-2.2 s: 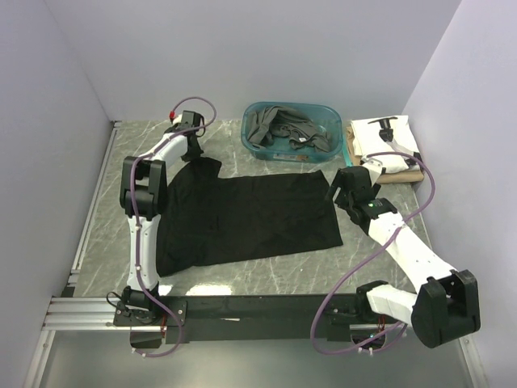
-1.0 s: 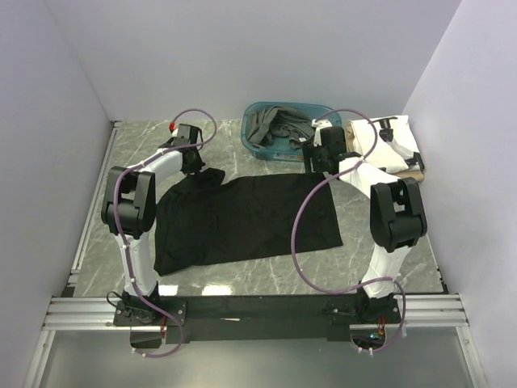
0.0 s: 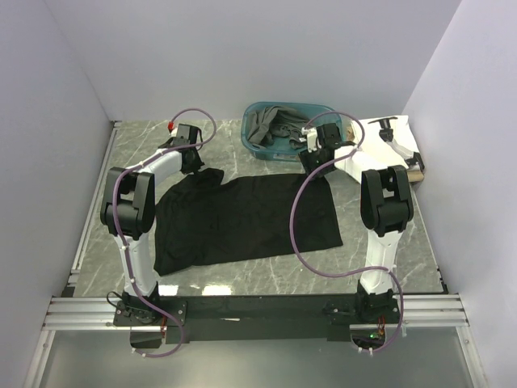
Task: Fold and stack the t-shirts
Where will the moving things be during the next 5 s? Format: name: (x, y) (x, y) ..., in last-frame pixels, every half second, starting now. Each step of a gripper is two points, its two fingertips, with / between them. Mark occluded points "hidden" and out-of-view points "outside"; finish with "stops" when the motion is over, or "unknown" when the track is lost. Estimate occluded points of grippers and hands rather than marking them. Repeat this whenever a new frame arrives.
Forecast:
black t-shirt: (243, 219) (243, 219) (244, 220) (244, 221) (246, 225) (247, 229) (247, 230) (246, 231) (246, 230) (242, 222) (234, 204)
robot's left gripper: (195, 169)/(195, 169) (195, 169)/(195, 169) (194, 171)/(194, 171) (195, 183)/(195, 183) (191, 206)/(191, 206) (182, 219)/(182, 219) (173, 245)/(190, 230) (177, 233)/(198, 215) (183, 233)/(203, 215) (188, 198)/(206, 181) (211, 146)/(229, 134)
robot's right gripper: (308, 178)/(321, 173) (313, 178)/(313, 178) (315, 176)/(315, 176) (314, 179)/(314, 179) (319, 181)/(319, 181) (324, 191)/(324, 191) (326, 206)/(339, 208) (310, 191)/(332, 195) (289, 199)/(310, 202) (272, 229)/(292, 228) (244, 274)/(262, 263)

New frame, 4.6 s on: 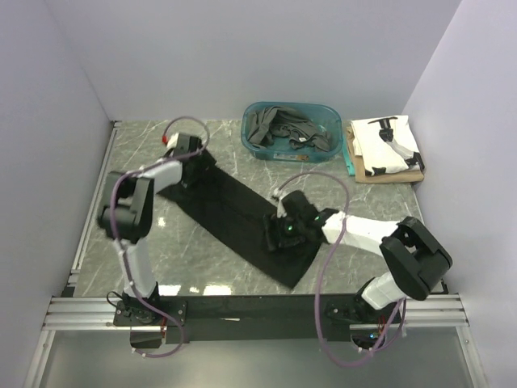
black t-shirt: (241, 220) (231, 198) (231, 198) (231, 198) (231, 198) (231, 198) (231, 198) (231, 198) (231, 199) (231, 202) (230, 203)
robot's left gripper: (194, 180)/(213, 164) (213, 144)/(231, 132) (214, 139)/(232, 128) (202, 138)/(225, 128) (213, 243)/(238, 235) (213, 271)/(233, 264) (212, 270)/(220, 267) (219, 269)/(219, 269) (222, 268)/(222, 268) (228, 279)/(228, 279) (229, 267)/(229, 267)
robot's right gripper: (261, 248)/(280, 243) (238, 273)/(256, 261) (234, 273)/(252, 258) (263, 222)/(288, 218) (272, 228)/(294, 226) (266, 244)/(285, 241) (270, 253)/(290, 250) (271, 259)/(284, 257) (277, 259)/(277, 259) (280, 266)/(280, 266) (275, 246)/(275, 246)

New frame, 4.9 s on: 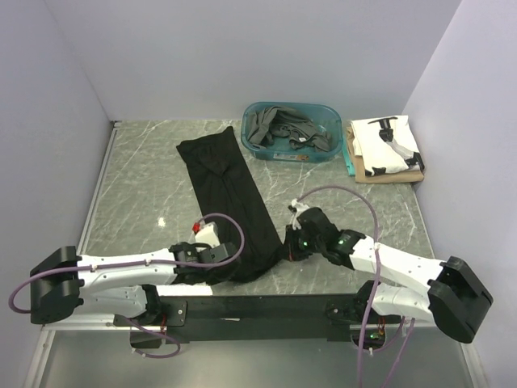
black t-shirt: (231, 206) (227, 193) (224, 183) (223, 180) stops
robot's left gripper: (228, 274)/(228, 274) (218, 234)/(218, 234) (206, 204)/(206, 204) (198, 190)/(198, 190) (198, 185)/(198, 185) (197, 185)/(200, 182) (189, 180)/(210, 165) (197, 203)/(219, 189) (190, 240)/(211, 224) (188, 242)/(210, 226) (192, 229)/(213, 214)
robot's right gripper: (279, 255)/(279, 255) (259, 216)/(259, 216) (249, 185)/(249, 185) (246, 171)/(246, 171) (245, 164)/(245, 164) (243, 161)/(243, 161) (234, 162)/(249, 158) (231, 171)/(248, 166) (200, 189)/(214, 183) (191, 175)/(205, 172) (204, 150)/(223, 146)

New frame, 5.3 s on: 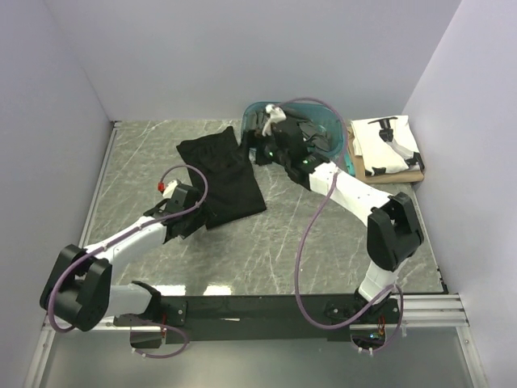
black t-shirt: (222, 178) (222, 178) (222, 178) (222, 178) (221, 181) (220, 185) (219, 191) (236, 210) (240, 219) (236, 202) (234, 199)
robot's left gripper: (195, 228)/(213, 215) (202, 225)/(208, 221) (208, 225)/(209, 225) (208, 226)/(208, 226) (208, 227)/(208, 227) (208, 227)/(208, 227) (216, 240)/(216, 240) (230, 269)/(230, 269) (232, 261)/(232, 261) (212, 217)/(212, 217) (202, 198)/(202, 198)
robot's right gripper: (233, 155)/(255, 152) (250, 179)/(272, 178) (255, 184)/(277, 184) (261, 204)/(282, 202) (260, 214)/(269, 213) (260, 211)/(262, 211) (269, 219)/(269, 219) (289, 255)/(289, 255) (291, 246)/(291, 246) (280, 199)/(280, 199) (268, 183)/(268, 183)

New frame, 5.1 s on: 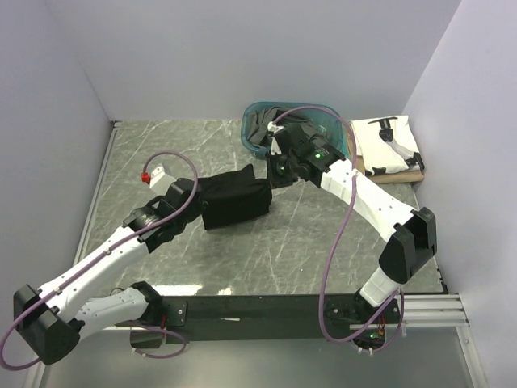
black t-shirt: (233, 198) (229, 196) (226, 195) (225, 194) (224, 190) (224, 186) (224, 185) (224, 185) (224, 187) (228, 204) (227, 218)
robot's left gripper: (201, 200)/(201, 200) (196, 201)/(196, 201) (188, 202)/(188, 202) (185, 183)/(185, 183) (186, 169)/(186, 169) (189, 165)/(189, 165) (177, 168)/(195, 150) (177, 175)/(196, 157) (207, 195)/(226, 181) (212, 236)/(234, 224) (197, 226)/(221, 211)
robot's right gripper: (267, 185)/(267, 185) (255, 184)/(255, 184) (260, 190)/(260, 190) (258, 176)/(258, 176) (257, 163)/(257, 163) (257, 157)/(257, 157) (254, 155)/(264, 155) (238, 170)/(249, 168) (241, 198)/(250, 196) (259, 239)/(267, 236) (256, 217)/(267, 213)

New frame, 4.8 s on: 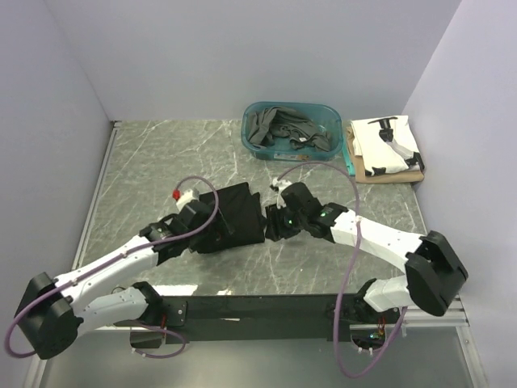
robot's left gripper: (208, 240)/(232, 228) (174, 209)/(192, 191) (185, 202)/(193, 194) (192, 199)/(192, 199) (192, 191)/(192, 191) (195, 182)/(195, 182) (200, 180)/(200, 179) (192, 187)/(211, 175) (179, 178)/(200, 162) (177, 207)/(198, 191) (177, 207)/(198, 191)
robot's right gripper: (265, 236)/(276, 232) (240, 182)/(250, 180) (238, 185)/(247, 183) (239, 186)/(247, 185) (245, 188)/(245, 188) (253, 181)/(253, 181) (258, 183)/(258, 183) (258, 183)/(265, 183) (248, 190)/(261, 190) (251, 210)/(264, 211) (250, 210)/(253, 210)

